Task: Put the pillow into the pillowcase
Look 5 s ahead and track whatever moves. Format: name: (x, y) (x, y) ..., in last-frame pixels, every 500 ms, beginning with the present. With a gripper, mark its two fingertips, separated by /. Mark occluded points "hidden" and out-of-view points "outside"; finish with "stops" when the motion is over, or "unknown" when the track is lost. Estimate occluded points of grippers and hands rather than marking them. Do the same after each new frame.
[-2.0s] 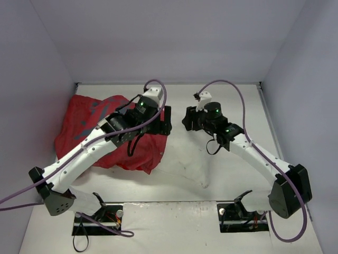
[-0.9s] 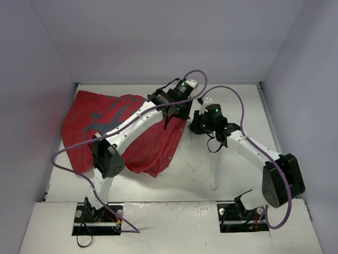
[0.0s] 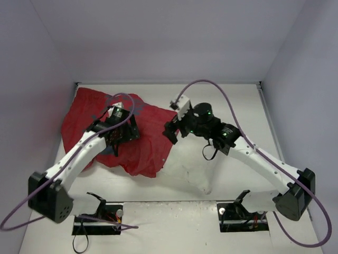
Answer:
white pillow: (172, 150) (182, 139) (181, 140) (171, 146) (172, 149) (177, 152) (178, 152) (176, 147) (172, 139) (172, 136) (174, 138)
red patterned pillowcase: (119, 131) (125, 117) (124, 116) (115, 116) (119, 115) (128, 114) (130, 113) (129, 113) (127, 112) (126, 114) (126, 115)
left gripper: (138, 139)/(133, 117) (129, 111)/(119, 90) (101, 124)/(86, 102) (92, 111)/(72, 87) (106, 111)/(90, 87) (128, 116)/(118, 93) (148, 125)/(149, 103) (151, 127)/(154, 111) (151, 128)/(152, 121) (146, 137)/(144, 119) (148, 152)/(148, 130)
right gripper: (174, 143)/(164, 133) (126, 158)/(142, 125) (126, 152)/(130, 136) (119, 141)/(121, 135) (141, 128)/(140, 122) (172, 116)/(170, 105) (192, 111)/(186, 100) (187, 118)/(182, 108) (176, 119)/(173, 112) (173, 123)/(171, 119) (169, 128)/(167, 111)

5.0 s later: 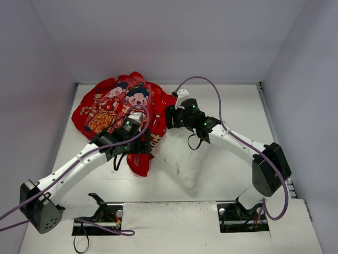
white pillow: (174, 139) (174, 139) (165, 137) (146, 132) (141, 135) (133, 142) (137, 141) (137, 142) (138, 141) (135, 138) (129, 134)
red patterned pillowcase: (126, 115) (127, 115) (127, 112) (120, 118) (109, 128) (102, 147) (100, 148) (99, 150) (98, 150) (100, 141) (104, 127)
left gripper: (148, 153)/(148, 131) (157, 153)/(158, 139) (167, 140)/(168, 137) (161, 143)/(162, 140) (158, 155)/(157, 151) (161, 158)/(158, 135) (145, 148)/(143, 124) (152, 123)/(153, 104) (154, 109)/(155, 101) (162, 106)/(161, 97) (178, 106)/(171, 84)
right gripper: (168, 128)/(167, 110) (185, 148)/(177, 138) (177, 146)/(174, 142) (166, 135)/(165, 131) (163, 140)/(161, 136) (164, 133)/(162, 127) (176, 127)/(169, 117) (171, 127)/(164, 121) (166, 125)/(162, 122) (162, 128)/(161, 125) (160, 135)/(159, 132)

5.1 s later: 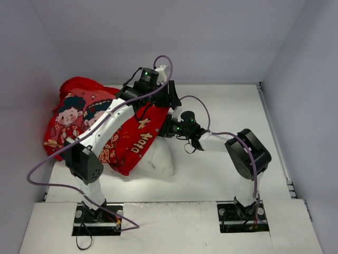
white pillow: (128, 133) (127, 136) (129, 136) (128, 135) (122, 127) (120, 127) (120, 127) (120, 127) (120, 128) (119, 129) (121, 131)
red patterned pillowcase: (105, 125) (104, 126) (104, 126) (104, 125) (106, 121) (100, 122) (99, 120) (99, 120) (100, 124) (97, 125) (99, 127)
left gripper: (180, 106)/(173, 83) (162, 121)/(156, 98) (146, 147)/(146, 127) (141, 154)/(142, 149) (160, 144)/(161, 140) (155, 167)/(155, 148) (149, 168)/(153, 148) (145, 165)/(148, 157) (153, 167)/(154, 164) (161, 176)/(164, 151) (156, 133)/(158, 109)
right gripper: (160, 136)/(158, 133) (167, 142)/(158, 137) (172, 150)/(164, 146) (158, 156)/(155, 154) (156, 141)/(155, 138) (151, 143)/(150, 140) (151, 141)/(149, 138) (151, 141)/(149, 138) (151, 141)/(149, 138) (151, 145)/(149, 141) (178, 133)/(170, 124)

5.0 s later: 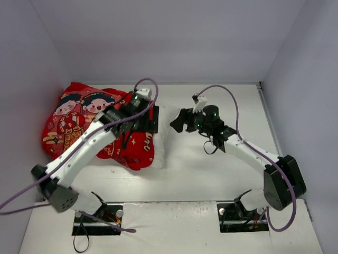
white pillow: (121, 131) (122, 131) (124, 130) (128, 132) (123, 141) (124, 142) (123, 144) (133, 132) (142, 120) (141, 122) (142, 123)
red patterned pillowcase: (99, 128) (99, 127) (101, 127) (110, 128) (98, 138) (99, 138) (98, 139) (106, 128) (116, 112) (113, 114) (108, 124)
left gripper: (156, 132)/(157, 108) (161, 109)/(165, 93) (159, 107)/(160, 105) (175, 106)/(177, 100) (177, 122)/(182, 97) (141, 135)/(139, 109) (135, 151)/(131, 128) (144, 138)/(139, 115) (141, 129)/(130, 110) (127, 146)/(111, 128) (133, 148)/(123, 126)
right gripper: (179, 132)/(170, 124) (173, 119)/(166, 115) (169, 117)/(167, 115) (169, 117)/(166, 114) (170, 129)/(161, 123) (178, 118)/(167, 112) (159, 116)/(151, 113) (152, 109)/(148, 107) (149, 121)/(146, 113) (148, 152)/(140, 144) (168, 145)/(155, 141)

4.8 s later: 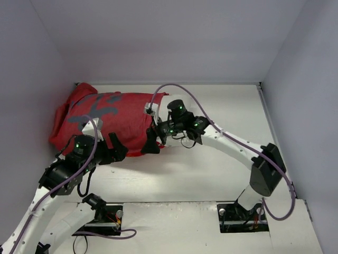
white pillow: (143, 122) (142, 126) (142, 126) (141, 124) (139, 123) hidden hidden hidden hidden (126, 134) (126, 134)
red patterned pillowcase: (107, 122) (109, 125) (109, 125) (108, 124) (107, 123) (108, 126) (111, 131) (114, 135) (114, 137) stops
left gripper: (126, 155)/(113, 134) (145, 137)/(140, 113) (168, 124)/(174, 101) (168, 116)/(174, 104) (163, 111)/(166, 107) (163, 114)/(164, 106) (163, 119)/(165, 104) (164, 125)/(166, 102) (157, 126)/(157, 100) (140, 124)/(137, 99) (159, 115)/(160, 93)
right gripper: (157, 153)/(142, 152) (184, 133)/(175, 125) (193, 126)/(186, 121) (193, 127)/(186, 123) (189, 124)/(181, 120) (185, 125)/(179, 120) (184, 129)/(181, 123) (184, 134)/(183, 125) (188, 131)/(186, 121) (195, 120)/(186, 114) (192, 118)/(185, 115)

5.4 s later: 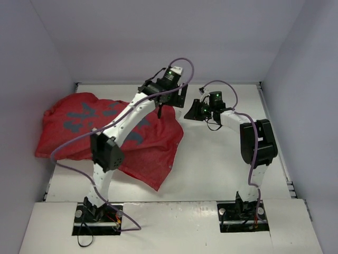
red patterned pillowcase: (113, 139) (112, 139) (111, 137) (114, 139) (116, 142) (121, 137) (128, 128) (128, 128) (128, 129) (131, 126) (135, 124)
left gripper: (182, 107)/(186, 86) (177, 108)/(180, 99) (177, 108)/(178, 106) (184, 116)/(187, 99) (159, 128)/(160, 101) (155, 122)/(154, 97) (169, 108)/(168, 86) (135, 122)/(129, 98) (165, 149)/(168, 126) (157, 149)/(157, 125) (140, 143)/(135, 119)
right gripper: (188, 119)/(184, 117) (181, 119)/(179, 116) (176, 117)/(175, 114) (183, 121)/(179, 116) (200, 131)/(193, 125) (202, 134)/(192, 130) (194, 136)/(183, 132) (198, 142)/(189, 136) (202, 142)/(198, 138) (207, 133)/(205, 131) (212, 124)/(210, 122)

